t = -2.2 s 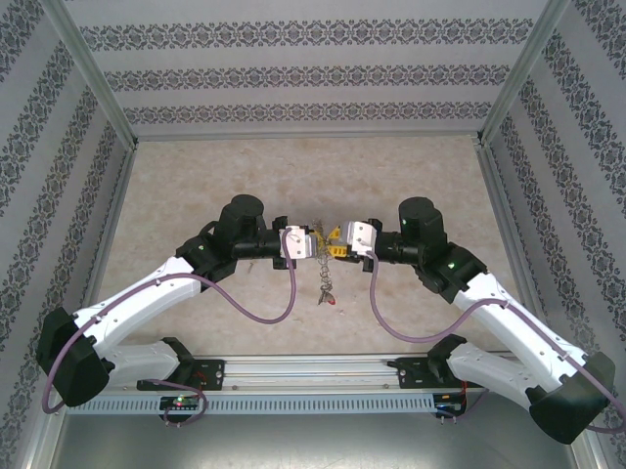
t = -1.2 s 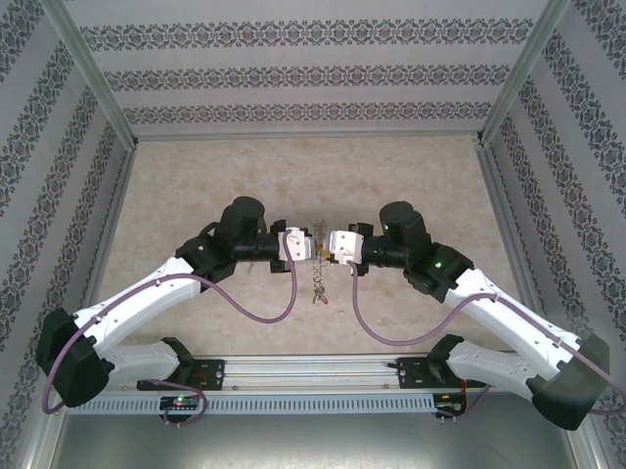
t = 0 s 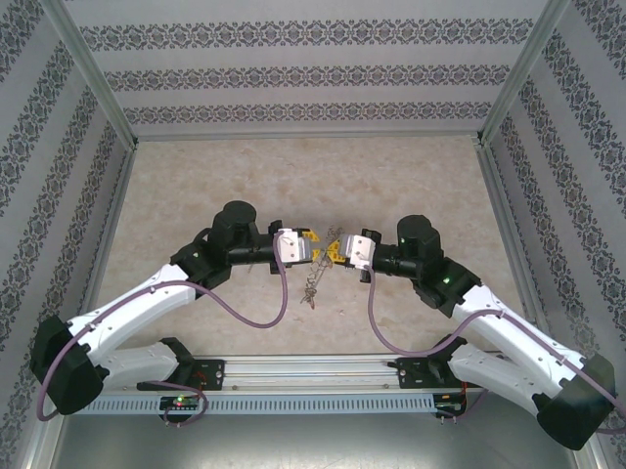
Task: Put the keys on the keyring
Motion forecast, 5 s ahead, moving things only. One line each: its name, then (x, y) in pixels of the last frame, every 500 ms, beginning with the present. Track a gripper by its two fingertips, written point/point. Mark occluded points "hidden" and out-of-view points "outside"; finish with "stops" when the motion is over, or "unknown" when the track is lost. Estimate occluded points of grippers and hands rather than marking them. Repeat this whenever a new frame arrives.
large metal keyring with small rings: (323, 262) (326, 262) (326, 271) (327, 265) (324, 272) (321, 279) (324, 285) (324, 280) (321, 283) stops
key with red tag: (310, 301) (319, 302) (318, 306) (324, 306) (313, 311) (302, 317) (323, 327) (327, 324) (312, 323) (293, 320) (309, 325)
robot's left gripper: (319, 242)/(320, 250) (325, 251)/(325, 253) (328, 258)/(328, 258) (327, 255)/(327, 255) (326, 265)/(326, 265) (324, 272)/(324, 272) stops
robot's right gripper: (328, 251)/(328, 251) (328, 252)/(328, 251) (332, 263)/(334, 253) (337, 274)/(340, 265) (336, 282)/(342, 265) (333, 272)/(338, 257) (337, 262)/(344, 250) (332, 275)/(334, 267) (328, 275)/(330, 263) (326, 277)/(329, 262) (331, 282)/(334, 269)

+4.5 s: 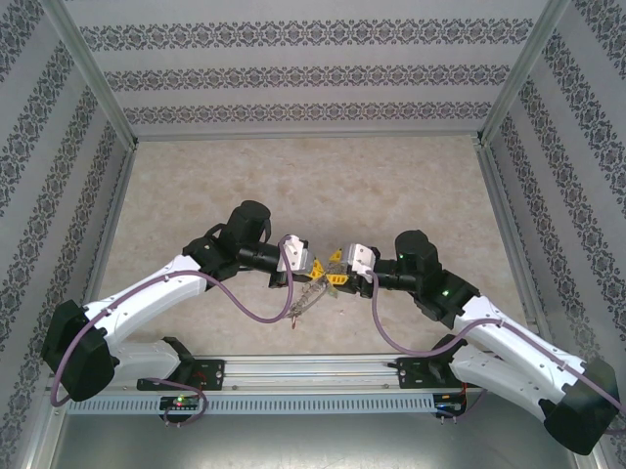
large metal keyring with small rings: (319, 288) (320, 284) (320, 281) (319, 278) (321, 278) stops
key with red tag: (293, 320) (309, 325) (309, 320) (306, 312) (310, 313) stops
robot's left gripper: (322, 273)/(322, 273) (323, 273)/(323, 273) (324, 272)/(324, 272) (326, 271)/(326, 271) (328, 260)/(325, 278) (272, 214)/(286, 232) (245, 238)/(264, 242) (252, 249)/(268, 251) (251, 235)/(260, 243) (251, 247)/(257, 255) (252, 256)/(257, 262)
robot's right gripper: (326, 277)/(329, 262) (331, 282)/(334, 269) (326, 279)/(328, 271) (326, 276)/(327, 270) (329, 271)/(329, 271) (329, 271)/(329, 270) (326, 269)/(326, 268) (328, 263)/(328, 262) (329, 266)/(329, 265) stops

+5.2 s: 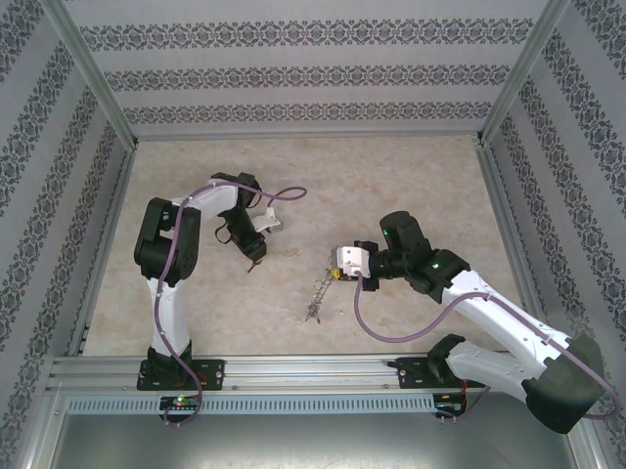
key with black tag: (256, 261) (271, 258) (279, 246) (290, 238) (302, 245) (312, 255) (318, 259) (322, 258) (324, 262) (324, 268) hidden
robot's left gripper: (256, 257)/(260, 261) (269, 256)/(270, 257) (274, 252)/(274, 252) (288, 231)/(288, 231) (304, 245)/(304, 245) (311, 250)/(311, 250) (319, 251)/(319, 251) (324, 255)/(324, 255) (327, 260)/(327, 260) (327, 267)/(327, 267) (326, 270)/(326, 270)

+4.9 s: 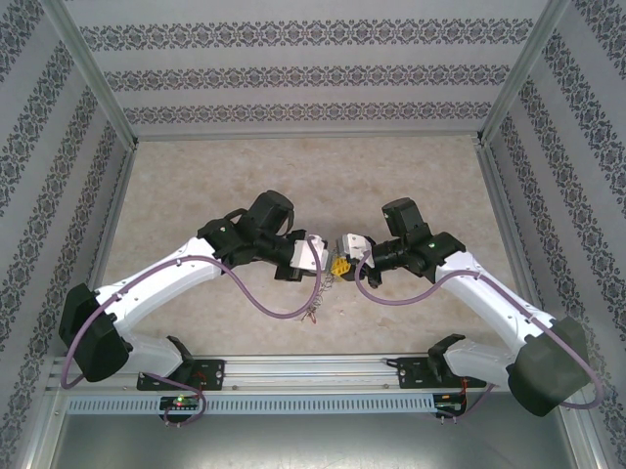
large metal keyring with small rings: (326, 276) (328, 275) (330, 269) (331, 264) (334, 256) (337, 242) (335, 231) (328, 229) (322, 234) (322, 237) (318, 244)
key with red tag: (310, 317) (316, 318) (317, 311) (318, 304) (321, 297) (331, 284) (332, 275) (319, 271) (293, 263) (297, 270) (301, 281)
key with black tag: hidden hidden hidden hidden hidden hidden (334, 237) (329, 237) (326, 239) (322, 241) (320, 242)
robot's left gripper: (326, 270)/(326, 270) (327, 270)/(327, 270) (325, 272)/(325, 272) (330, 265)/(330, 265) (333, 249)/(333, 249) (336, 237)/(336, 237) (330, 219)/(336, 228) (314, 221)/(324, 240) (303, 217)/(309, 231) (313, 225)/(315, 240) (317, 234)/(317, 237)
robot's right gripper: (333, 272)/(333, 271) (335, 270)/(335, 269) (336, 271)/(336, 270) (338, 260)/(338, 259) (339, 245)/(339, 244) (340, 232)/(341, 231) (340, 221)/(340, 221) (331, 228)/(331, 228) (328, 230)/(328, 230) (325, 233)/(326, 232) (322, 237)/(322, 237)

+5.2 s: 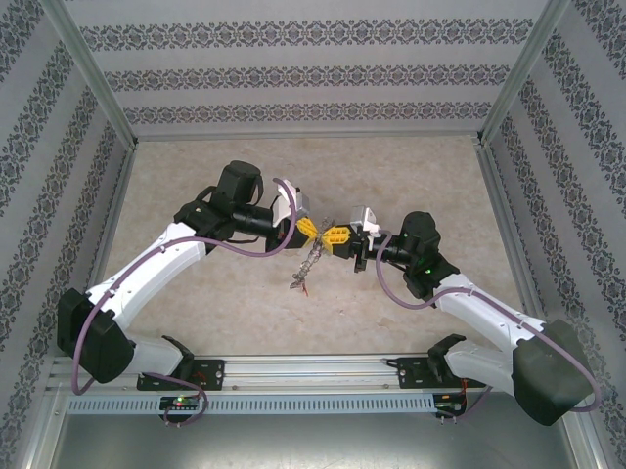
large metal keyring with small rings: (315, 248) (315, 250) (314, 251) (312, 252) (311, 254) (309, 255) (310, 254) (309, 257) stops
key with red tag: (302, 287) (297, 289) (298, 289) (297, 289) (293, 290) (291, 291) (291, 291) (300, 295) (313, 302) (289, 306) (295, 306)
key with black tag: (319, 241) (318, 243) (317, 246) (316, 248) (314, 248) (312, 249) (311, 251) (308, 253) (303, 256) stops
robot's left gripper: (317, 234)/(317, 237) (317, 236)/(317, 243) (317, 232)/(317, 248) (316, 233)/(316, 251) (309, 241)/(309, 260) (305, 232)/(306, 253) (310, 240)/(311, 250) (308, 248)/(308, 248) (303, 250)/(303, 250) (302, 255)/(302, 255) (303, 255)/(303, 255)
robot's right gripper: (321, 239)/(322, 238) (321, 240)/(321, 239) (319, 239)/(319, 238) (318, 241)/(318, 240) (315, 244)/(315, 244) (315, 245)/(315, 244) (314, 246)/(314, 245) (313, 251)/(314, 248) (319, 263)/(319, 248) (314, 260)/(314, 251) (309, 260)/(309, 251)

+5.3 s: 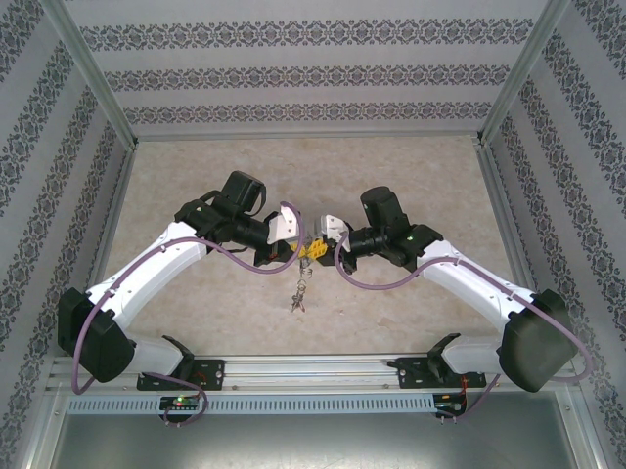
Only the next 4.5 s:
large metal keyring with small rings: (307, 259) (310, 247) (313, 235) (309, 245) (304, 254) (303, 254) (305, 252) (309, 246) stops
key with red tag: (299, 306) (295, 290) (291, 275) (293, 286) (295, 298) (291, 298) (292, 294) (299, 284) (298, 281) (301, 285)
key with black tag: (304, 258) (308, 250) (312, 242) (308, 245) (303, 248) (302, 247) (305, 245) (310, 241) stops
robot's left gripper: (304, 255)/(304, 255) (310, 241)/(310, 251) (312, 238)/(312, 238) (305, 247)/(305, 247) (302, 249)/(302, 249) (302, 248)/(302, 248) (302, 246)/(302, 246) (299, 228)/(300, 243) (305, 218)/(306, 233) (309, 220)/(309, 231)
robot's right gripper: (309, 256)/(309, 255) (314, 243)/(314, 243) (315, 237)/(315, 236) (315, 250)/(316, 241) (309, 257)/(309, 246) (305, 252)/(305, 249) (303, 248)/(304, 248) (313, 235)/(313, 235) stops

